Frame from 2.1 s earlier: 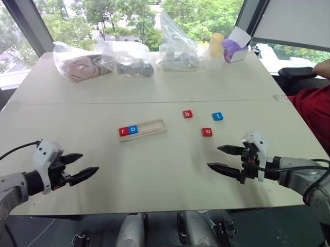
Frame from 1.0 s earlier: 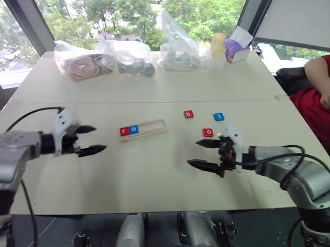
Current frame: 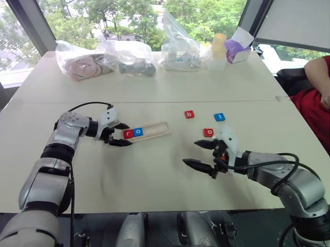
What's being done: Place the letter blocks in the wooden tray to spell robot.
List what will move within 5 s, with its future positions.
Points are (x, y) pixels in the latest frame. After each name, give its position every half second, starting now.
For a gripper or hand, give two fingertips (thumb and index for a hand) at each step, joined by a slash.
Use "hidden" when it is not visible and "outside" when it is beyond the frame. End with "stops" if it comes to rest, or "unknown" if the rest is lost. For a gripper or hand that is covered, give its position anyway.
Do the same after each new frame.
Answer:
wooden tray: (146, 132) (153, 141) (159, 150) (157, 150) (155, 150) (156, 150) (157, 150) stops
red letter r block: (128, 134) (134, 141) (140, 148) (138, 149) (136, 149) (137, 149) (138, 149) (138, 149) (138, 149) (139, 149) (141, 148)
blue letter o block: (138, 132) (144, 140) (151, 148) (149, 148) (147, 148) (148, 148) (149, 148) stops
red letter b block: (190, 114) (188, 114) (186, 114) (184, 113) (190, 114) (228, 127) (221, 148) (220, 148) (220, 148) (212, 148) (177, 147)
blue letter t block: (220, 117) hidden hidden (214, 115) (211, 114) (213, 115) (213, 115) (213, 115) (213, 115) (214, 115) (217, 116)
left gripper: (129, 127)/(133, 144) (136, 133)/(137, 151) (142, 138)/(140, 158) (124, 112)/(134, 131) (120, 118)/(133, 137) (145, 128)/(154, 149) (149, 127)/(158, 148) (145, 132)/(152, 153) (141, 137)/(147, 159) (134, 141)/(140, 164) (121, 144)/(129, 166)
right gripper: (194, 143)/(182, 160) (203, 127)/(188, 141) (205, 115)/(188, 125) (185, 105)/(177, 116) (191, 109)/(186, 118) (229, 122)/(220, 130) (222, 137)/(206, 144) (220, 139)/(209, 147) (219, 142)/(212, 150) (211, 144)/(207, 152) (175, 142)/(173, 152)
human hand: (322, 102)/(327, 109) (319, 101)/(326, 108) (317, 99)/(323, 106) (313, 97)/(320, 103) (309, 95)/(316, 101) (312, 96)/(318, 102) (313, 97)/(320, 104) (313, 97)/(320, 104) (313, 97)/(319, 104) (313, 97)/(320, 104) (317, 100)/(324, 106)

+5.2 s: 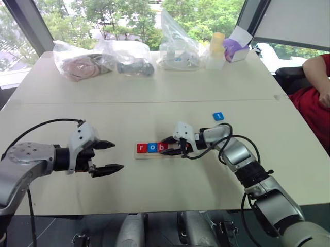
red letter o block: hidden hidden hidden (206, 132) (208, 132) (204, 132) (208, 132) (216, 145) (222, 155) stops
left gripper: (115, 145)/(124, 166) (116, 144)/(125, 165) (116, 143)/(126, 163) (118, 140)/(128, 160) (126, 133)/(136, 153) (145, 131)/(151, 154) (154, 131)/(158, 154) (157, 133)/(161, 156) (146, 130)/(150, 152) (144, 134)/(147, 158) (140, 135)/(144, 161)
right gripper: (161, 142)/(160, 152) (160, 138)/(159, 154) (159, 134)/(158, 156) (157, 145)/(157, 167) (194, 101)/(179, 115) (201, 119)/(190, 129) (209, 128)/(201, 136) (216, 137)/(206, 145) (235, 126)/(213, 134) (227, 136)/(218, 153) (219, 145)/(218, 163)
human hand: (319, 101)/(326, 107) (318, 100)/(325, 106) (318, 100)/(325, 107) (318, 100)/(325, 107) (320, 101)/(327, 108) (314, 97)/(321, 104) stops

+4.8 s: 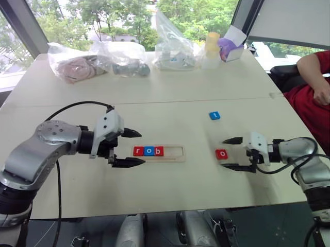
red letter o block: (222, 154) (217, 154) (172, 147) (171, 148) (172, 150) (170, 151) (170, 150) stops
blue letter t block: (215, 116) (213, 116) (218, 117) (218, 117) (217, 117) (217, 117) (217, 117) (217, 116) (216, 116) (219, 121) (223, 142)
left gripper: (142, 136)/(146, 162) (136, 135)/(140, 159) (122, 138)/(128, 161) (124, 139)/(131, 161) (126, 138)/(133, 161) (126, 138)/(133, 160) (129, 133)/(137, 155) (150, 115)/(159, 137) (159, 110)/(168, 130) (162, 114)/(170, 134) (169, 123)/(176, 146)
right gripper: (222, 143)/(221, 165) (216, 149)/(214, 160) (172, 142)/(171, 153) (171, 142)/(170, 154) (171, 144)/(170, 156) (168, 142)/(167, 157) (173, 134)/(171, 153) (206, 117)/(197, 128) (216, 111)/(207, 119) (218, 115)/(213, 124) (224, 133)/(214, 142)
human hand: (315, 98)/(321, 104) (311, 98)/(318, 104) (319, 101)/(325, 108) (318, 101)/(325, 108) (318, 101)/(324, 108) (318, 101)/(324, 108) (317, 101)/(324, 107) (317, 100)/(324, 106) (316, 98)/(322, 105) (319, 97)/(325, 103) (326, 89)/(329, 95)

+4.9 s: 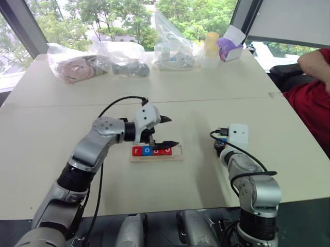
blue letter t block: (222, 142) (224, 145) (221, 143) (218, 142) (203, 137) (192, 143) (182, 148) (177, 149) stops
left gripper: (172, 120)/(179, 143) (157, 134)/(161, 157) (151, 135)/(156, 159) (146, 137)/(150, 161) (130, 140)/(135, 163) (128, 139)/(133, 161) (126, 137)/(132, 160) (126, 137)/(133, 159) (127, 136)/(134, 158) (127, 135)/(134, 157) (125, 137)/(132, 159)
right gripper: (222, 137)/(215, 145) (230, 119)/(210, 131) (224, 125)/(211, 137) (219, 131)/(211, 142) (202, 133)/(199, 143) (191, 137)/(188, 148) (179, 142)/(177, 153) (173, 142)/(173, 157) (177, 136)/(176, 156) (185, 132)/(181, 150) (188, 133)/(184, 150)
human hand: (326, 89)/(329, 95) outside outside outside outside outside (317, 101)/(324, 107) stops

